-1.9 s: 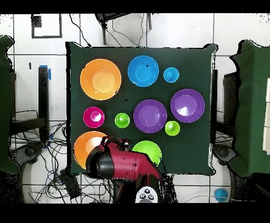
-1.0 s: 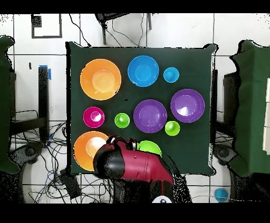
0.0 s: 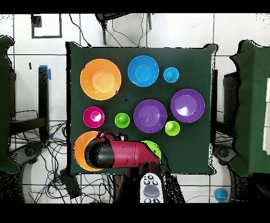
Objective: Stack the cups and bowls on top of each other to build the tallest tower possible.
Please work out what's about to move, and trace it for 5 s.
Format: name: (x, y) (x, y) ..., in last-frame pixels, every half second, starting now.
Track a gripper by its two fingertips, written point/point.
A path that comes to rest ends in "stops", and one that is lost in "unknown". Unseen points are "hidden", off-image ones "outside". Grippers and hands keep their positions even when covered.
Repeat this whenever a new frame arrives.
gripper: (111, 133)/(120, 134) (106, 126)/(115, 126) (108, 120)/(116, 120) (113, 120)/(120, 120) (112, 115)/(120, 115) (105, 108)/(114, 108) (101, 104)/(110, 104) (97, 103)/(106, 104) (88, 109)/(97, 110) (64, 116)/(74, 117) (67, 122)/(76, 123)

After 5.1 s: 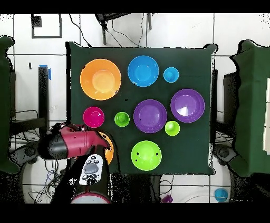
gripper: (75, 123)/(84, 125) (91, 125)/(99, 127) (96, 123)/(104, 125) (96, 124)/(104, 126) (86, 127)/(94, 129) (80, 131)/(88, 132) (87, 132)/(96, 133) (100, 126)/(108, 127) (102, 127)/(110, 128) (100, 129)/(107, 131) (94, 137)/(102, 138)

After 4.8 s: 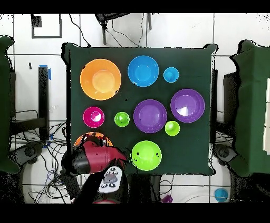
gripper: (97, 132)/(105, 134) (90, 142)/(99, 143) (87, 152)/(95, 153) (97, 153)/(106, 154) (118, 156)/(127, 157) (127, 166)/(135, 166) (123, 168)/(130, 168) (116, 169)/(124, 168) (111, 168)/(119, 167) (108, 167)/(116, 165) (106, 167)/(113, 166)

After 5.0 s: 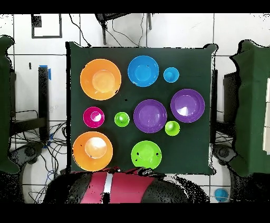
large orange bowl: (92, 151) (92, 151) (92, 148) (90, 143) (93, 143) (93, 143) (93, 143) (94, 143) (97, 144) stops
gripper: (106, 167)/(113, 166) (106, 165)/(113, 164) (106, 162)/(113, 160) (105, 157)/(113, 156) (105, 153)/(114, 152) (105, 154)/(113, 153) (105, 157)/(113, 157) (104, 160)/(112, 160) (100, 162)/(108, 162) (96, 162)/(103, 161) (95, 160)/(102, 158)

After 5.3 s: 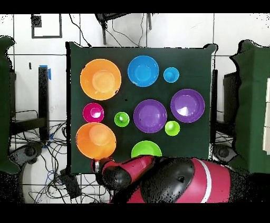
large orange bowl: (96, 141) (97, 138) (96, 134) (94, 130) (91, 127) (90, 126) (91, 125) (94, 123) stops
pink cup: (93, 113) (93, 110) (92, 106) (89, 102) (87, 99) (86, 99) (85, 98) (83, 97) stops
gripper: (95, 159)/(102, 158) (94, 157)/(102, 156) (94, 153)/(101, 152) (92, 149)/(99, 148) (91, 145)/(99, 144) (92, 145)/(100, 144) (95, 141)/(103, 141) (101, 132)/(109, 133) (106, 125)/(115, 126) (111, 125)/(119, 126) (118, 125)/(126, 126)

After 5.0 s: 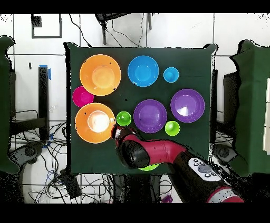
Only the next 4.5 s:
gripper: (118, 125)/(126, 126) (115, 127)/(123, 127) (109, 125)/(117, 125) (104, 122)/(111, 123) (100, 124)/(107, 125) (100, 122)/(107, 123) (109, 119)/(117, 120) (110, 120)/(118, 120) (107, 118)/(115, 118) (109, 110)/(116, 111)

